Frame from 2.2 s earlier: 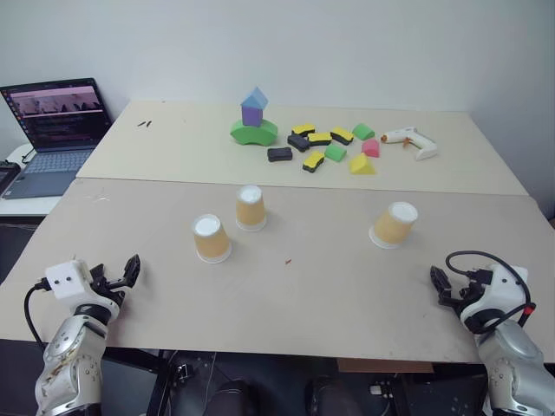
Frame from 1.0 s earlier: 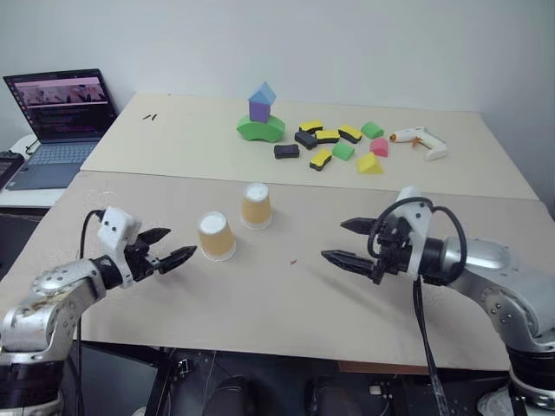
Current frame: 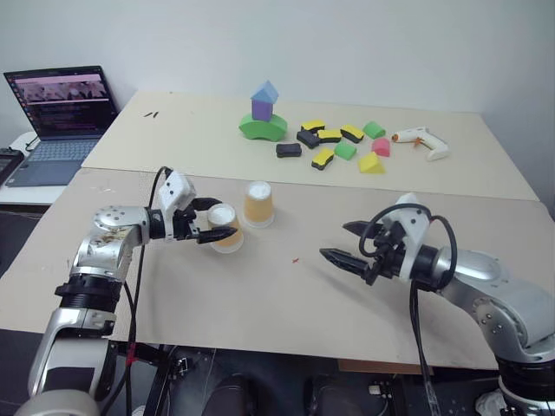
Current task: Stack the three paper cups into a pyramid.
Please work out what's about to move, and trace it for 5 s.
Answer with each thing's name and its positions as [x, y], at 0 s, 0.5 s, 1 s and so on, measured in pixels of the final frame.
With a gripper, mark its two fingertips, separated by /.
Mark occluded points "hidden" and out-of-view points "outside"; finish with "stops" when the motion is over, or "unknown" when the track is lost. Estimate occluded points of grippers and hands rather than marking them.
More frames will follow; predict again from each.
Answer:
tan paper cup: [225, 229] [226, 228] [261, 229] [317, 237] [326, 250] stops
tan paper cup: [258, 205] [260, 205] [262, 205] [263, 205] [262, 205] [262, 205] [265, 205] [270, 205] stops
left gripper: [238, 230]/[223, 202] [238, 226]/[225, 202] [271, 226]/[260, 201] [328, 236]/[321, 207] [341, 241]/[333, 213] [338, 196]/[324, 163] [306, 178]/[282, 157] [264, 199]/[230, 195] [273, 205]/[241, 195] [282, 199]/[254, 188] [287, 198]/[259, 186]
right gripper: [319, 250]/[343, 226] [322, 247]/[346, 224] [330, 239]/[354, 214] [340, 233]/[365, 205] [339, 235]/[365, 208] [336, 238]/[362, 212] [334, 241]/[359, 216] [332, 243]/[356, 220] stops

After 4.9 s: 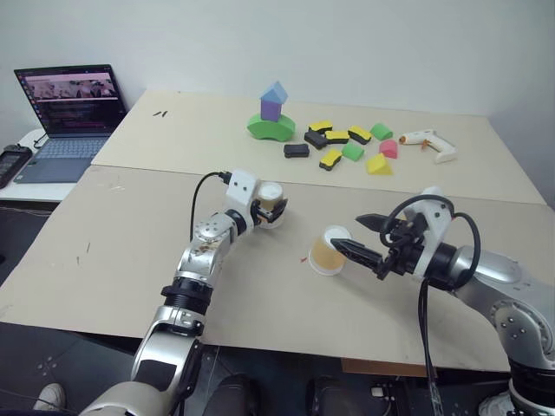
tan paper cup: [330, 250] [330, 250] [331, 250] [332, 250] [336, 249] [343, 248] stops
tan paper cup: [270, 205] [271, 205] [269, 223] [272, 242] [299, 252] [306, 251] stops
tan paper cup: hidden hidden hidden hidden hidden [412, 227] [411, 227] [410, 225] [410, 224] [407, 223] [403, 218]
left gripper: [287, 198]/[258, 186] [286, 195]/[263, 186] [285, 216]/[264, 200] [289, 241]/[271, 216] [317, 254]/[301, 225] [323, 254]/[309, 226] [313, 256]/[305, 223] [301, 247]/[294, 210] [294, 242]/[289, 202] stops
right gripper: [330, 240]/[355, 218] [330, 239]/[356, 218] [330, 239]/[356, 219] [331, 237]/[358, 218] [338, 230]/[365, 211] [346, 230]/[373, 210] [353, 230]/[380, 213] [378, 234]/[408, 222] [400, 229]/[431, 222] [399, 215]/[428, 209] [397, 203]/[421, 196]

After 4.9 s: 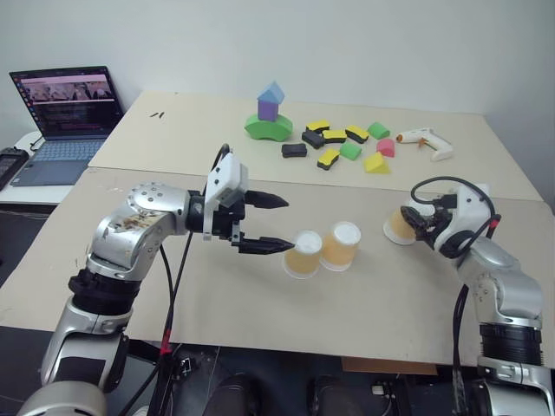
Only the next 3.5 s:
tan paper cup: [408, 222] [386, 200] [365, 179] [344, 204] [337, 214] [335, 221] stops
left gripper: [296, 245]/[290, 205] [300, 247]/[293, 206] [304, 250]/[297, 208] [300, 249]/[293, 208] [295, 248]/[288, 207] [293, 248]/[286, 206] [294, 246]/[286, 205] [246, 204]/[220, 182]
right gripper: [401, 206]/[426, 202] [384, 188]/[404, 172] [367, 170]/[382, 141] [343, 197]/[354, 167] [334, 210]/[343, 180] [330, 218]/[336, 186] [335, 204]/[338, 168] [419, 173]/[440, 156]

